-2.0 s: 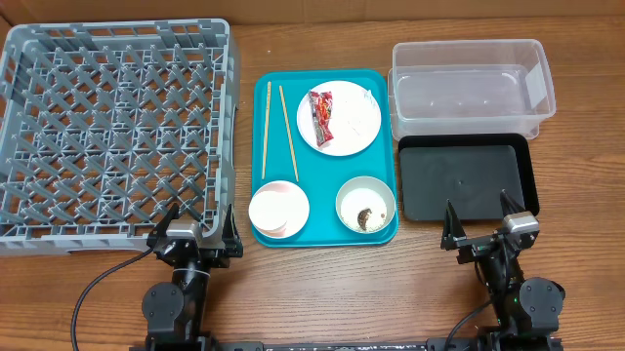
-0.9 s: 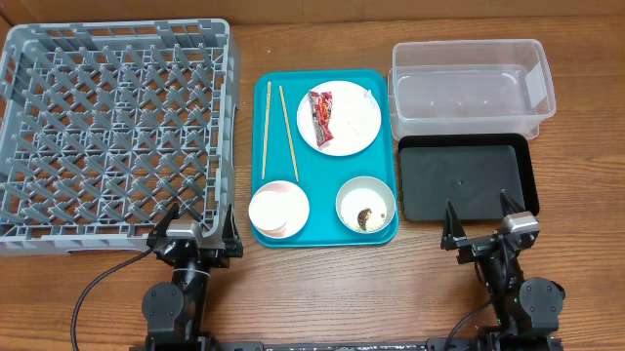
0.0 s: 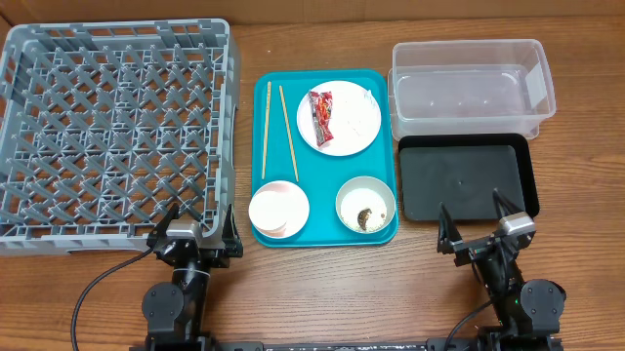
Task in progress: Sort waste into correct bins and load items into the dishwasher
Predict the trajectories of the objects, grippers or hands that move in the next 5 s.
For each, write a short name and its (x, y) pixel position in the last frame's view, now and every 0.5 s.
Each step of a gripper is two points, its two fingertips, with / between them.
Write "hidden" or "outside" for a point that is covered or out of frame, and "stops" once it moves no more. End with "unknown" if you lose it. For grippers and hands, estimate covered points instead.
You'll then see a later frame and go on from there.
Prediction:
red snack wrapper: (321, 117) (321, 117) (321, 117) (321, 117) (321, 117) (321, 117) (319, 111) (341, 81) (397, 49) (431, 63) (422, 85)
left gripper: (175, 205)/(230, 205) (164, 193)/(224, 195) (146, 175)/(216, 173) (200, 132)/(237, 131) (180, 129)/(237, 139) (168, 134)/(240, 157) (181, 152)/(252, 191) stops
right gripper: (442, 204)/(495, 190) (442, 204)/(492, 183) (443, 130)/(493, 127) (417, 117)/(435, 138) (362, 109)/(372, 131) (318, 106)/(322, 124) (318, 111)/(323, 120) (342, 90)/(346, 97) (395, 68)/(399, 73) (416, 77)/(421, 85) (359, 90)/(365, 112)

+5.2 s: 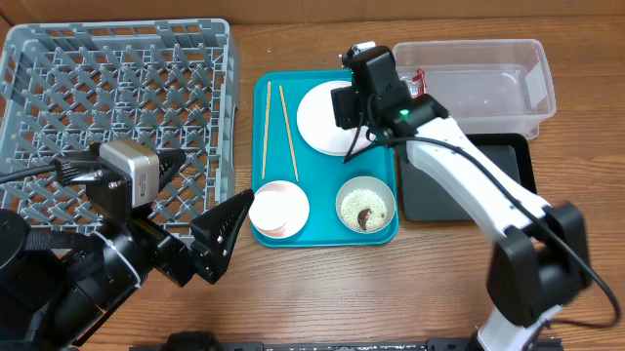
crumpled white napkin: hidden (350, 107) (353, 105) (405, 71) (440, 78) (441, 98) stops
white cup: (272, 210) (272, 210) (272, 210) (272, 210) (272, 210) (272, 210) (275, 209) (279, 209) (283, 209) (295, 174) (310, 130)
left gripper: (183, 153)/(253, 192) (183, 153)/(253, 192) (183, 153)/(253, 192) (183, 153)/(253, 192) (183, 153)/(253, 192) (183, 153)/(253, 192) (176, 154)/(247, 186) (166, 155)/(236, 175) (155, 157)/(226, 165) (216, 136)/(254, 142) (295, 109)/(293, 116)
right gripper: (337, 96)/(342, 123) (343, 107)/(347, 123) (348, 108)/(352, 116) (397, 77)/(402, 84) (423, 68)/(427, 84) (372, 112)/(379, 133) (330, 149)/(339, 167) (312, 170)/(320, 185) (295, 191)/(302, 203) (307, 161)/(312, 170) (328, 119)/(330, 125)

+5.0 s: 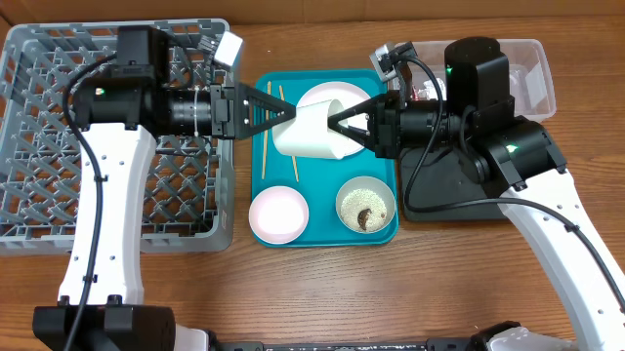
white cup: (310, 130) (308, 124) (308, 123) (306, 123) (307, 124) (266, 130) (143, 178) (116, 199) (105, 211) stops
left gripper: (295, 109)/(293, 116) (312, 124)/(307, 126) (312, 124)/(307, 126) (311, 123)/(305, 125) (310, 123)/(304, 125) (270, 128)/(266, 132) (154, 166)/(129, 195) (125, 177)/(101, 214) (111, 181)/(89, 224) (138, 163)/(123, 196) (202, 142)/(198, 160)
right gripper: (328, 119)/(330, 125) (332, 109)/(332, 119) (331, 108)/(331, 118) (329, 109)/(329, 118) (337, 101)/(336, 121) (358, 108)/(360, 116) (351, 137)/(355, 145) (353, 134)/(356, 142) (353, 134)/(356, 141) (345, 144)/(351, 156) (332, 172)/(343, 185)

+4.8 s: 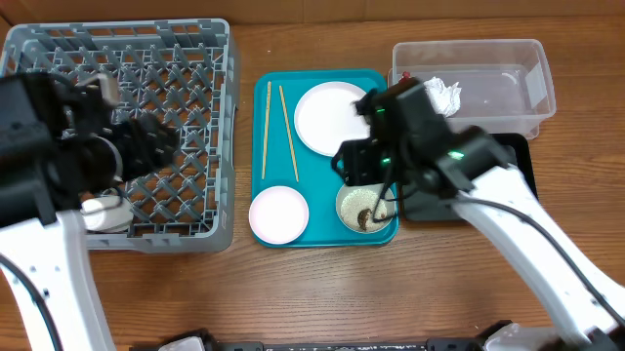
grey bowl: (365, 205) (365, 205) (365, 212) (373, 204) (396, 173) (418, 163) (431, 157) (442, 154) (441, 158) (438, 161) (436, 163)
brown food scrap: (364, 218) (364, 218) (362, 221) (369, 213) (395, 182) (422, 175) hidden hidden (447, 190) stops
white rice: (363, 210) (363, 210) (363, 215) (370, 207) (394, 177) (423, 175) (441, 191) (461, 189) stops
left gripper: (176, 135)/(172, 154) (242, 154)/(237, 170) (247, 152)/(242, 168) stops
right gripper: (333, 161)/(342, 177) (331, 189)/(346, 196) (340, 208)/(351, 212) (346, 203)/(356, 206) (370, 166)/(379, 169) (409, 148)/(415, 152) (436, 143)/(440, 148) (449, 139)/(452, 144) (448, 142)/(451, 147) (445, 145)/(448, 150) (441, 147)/(444, 152)

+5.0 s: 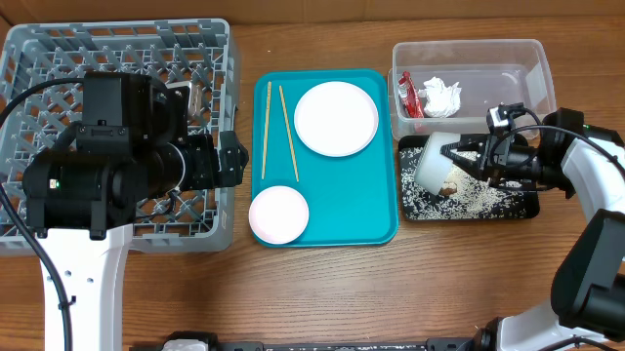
grey bowl: (436, 163) (404, 172) (361, 177) (348, 185) stops
wooden chopstick: (289, 134) (289, 134) (289, 134) (289, 134) (289, 134) (289, 134) (289, 134) (289, 134) (287, 134) (285, 135) (277, 120)
left gripper: (247, 152)/(242, 168) (247, 152)/(242, 168) (247, 152)/(242, 168) (247, 151)/(242, 166) (278, 130)/(273, 147) (274, 138)/(289, 137) (272, 147)/(295, 138) (276, 148)/(296, 140) (277, 149)/(293, 143) (279, 150)/(289, 147) (274, 131)/(282, 130)
right gripper: (441, 147)/(444, 152) (391, 166)/(398, 172) (333, 188)/(342, 193) (319, 195)/(330, 199) (355, 152)/(361, 169) (389, 133)/(392, 155) (401, 129)/(403, 152) stops

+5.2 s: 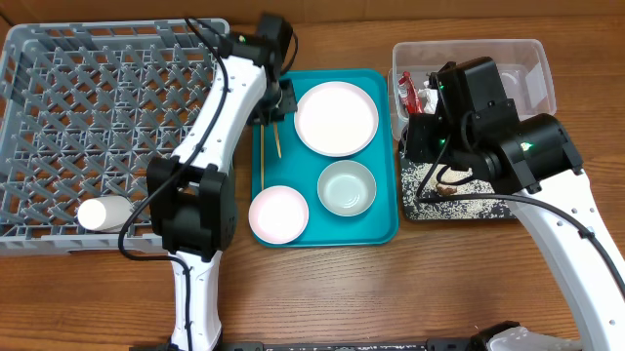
wooden chopstick: (272, 109) (228, 101) (218, 116) (214, 131) hidden hidden hidden (213, 135) stops
left gripper: (270, 119)/(277, 118) (226, 105)/(233, 104) (212, 118)/(223, 116) (206, 131)/(219, 129) (222, 137)/(238, 135) (243, 142)/(262, 139) (256, 147)/(276, 144) (259, 151)/(274, 149) (256, 150)/(264, 149) (235, 143)/(245, 142) (215, 137)/(226, 136)

